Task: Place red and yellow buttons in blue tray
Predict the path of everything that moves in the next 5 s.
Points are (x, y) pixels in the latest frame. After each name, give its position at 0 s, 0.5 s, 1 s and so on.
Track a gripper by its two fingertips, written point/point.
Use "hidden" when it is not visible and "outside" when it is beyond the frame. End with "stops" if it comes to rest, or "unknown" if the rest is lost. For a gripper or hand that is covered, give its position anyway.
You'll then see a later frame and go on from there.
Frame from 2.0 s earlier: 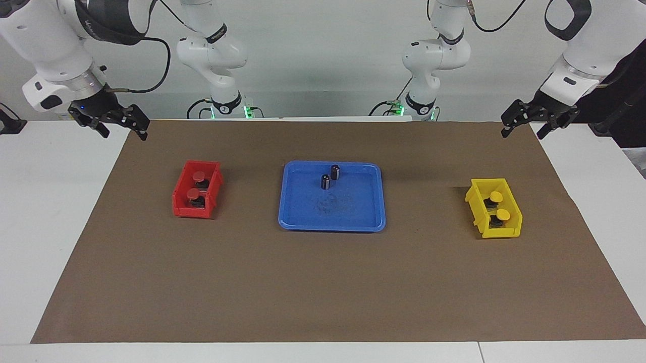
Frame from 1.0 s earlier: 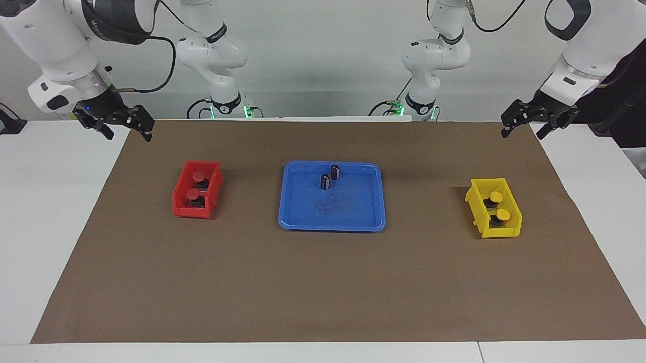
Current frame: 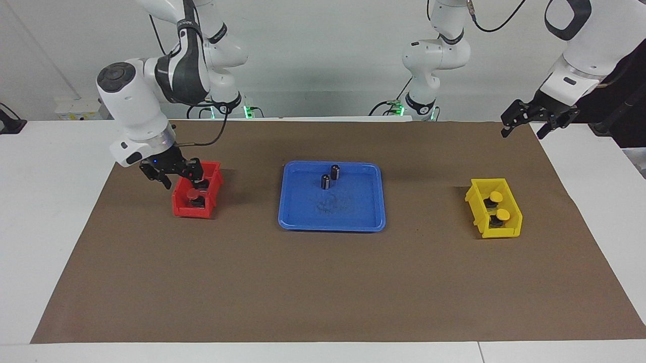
red push button: (195, 198) (195, 198) (195, 198) (195, 198) (195, 198) (197, 196) (210, 191) (287, 196) (322, 207) stops
robot's left gripper: (506, 135)/(540, 136) (506, 135)/(540, 136) (504, 134)/(537, 135) (506, 132)/(539, 133) (507, 132)/(541, 132) (507, 132)/(540, 132) (504, 131)/(537, 131) (504, 130)/(537, 130) (499, 130)/(532, 130) (500, 159)/(527, 159) (498, 206)/(519, 205)
robot's right gripper: (170, 187)/(196, 187) (178, 197)/(201, 197) (183, 198)/(204, 198) (180, 197)/(200, 197) (182, 195)/(201, 195) (185, 195)/(197, 195) (191, 185)/(207, 184) (296, 192)/(310, 192) (320, 207)/(333, 208) (320, 205)/(332, 206) (267, 190)/(300, 193)

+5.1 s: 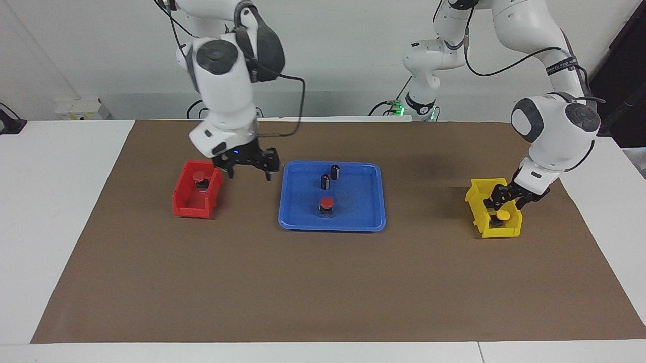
red push button: (201, 180) (201, 180) (201, 180) (201, 180) (201, 180) (201, 180) (199, 180) (199, 173) (244, 186) (299, 206) (300, 206)
yellow push button: (500, 218) (500, 218) (500, 216) (486, 199) (384, 198) (349, 206) stops
robot's left gripper: (497, 209)/(518, 208) (494, 217)/(515, 216) (497, 219)/(510, 218) (479, 199)/(493, 198) (374, 199)/(387, 198) (344, 208)/(356, 207) (343, 210)/(358, 209) (347, 203)/(372, 200) (449, 178)/(480, 175) (506, 186)/(533, 184) (492, 194)/(513, 193)
robot's right gripper: (227, 173)/(261, 175) (181, 180)/(209, 180) (185, 180)/(209, 180) (185, 181)/(207, 181) (187, 180)/(208, 180) (187, 180)/(207, 179) (191, 181)/(203, 180) (182, 172)/(195, 171) (253, 178)/(267, 179) (293, 206)/(305, 206) (287, 206)/(307, 206)

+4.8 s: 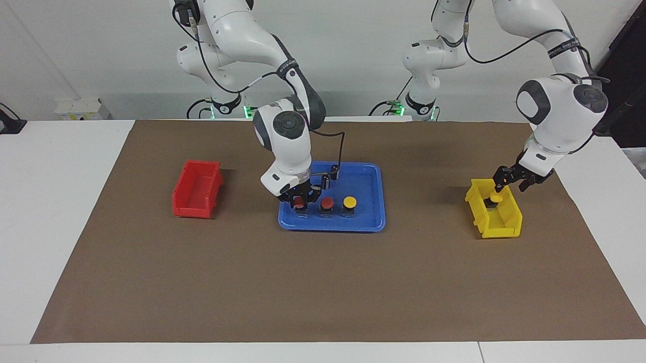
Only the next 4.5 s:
yellow push button: (494, 200) (494, 200) (498, 198) (473, 194) (410, 191) (373, 197) (370, 204) stops
robot's left gripper: (498, 191)/(520, 190) (489, 196)/(510, 195) (487, 199)/(502, 199) (498, 187)/(511, 186) (389, 186)/(401, 186) (365, 195)/(377, 195) (364, 203)/(377, 202) (366, 194)/(395, 193) (428, 168)/(459, 165) (476, 147)/(508, 146)
robot's right gripper: (293, 206)/(305, 207) (275, 201)/(304, 203) (162, 149)/(198, 153) (123, 140)/(157, 142) stops

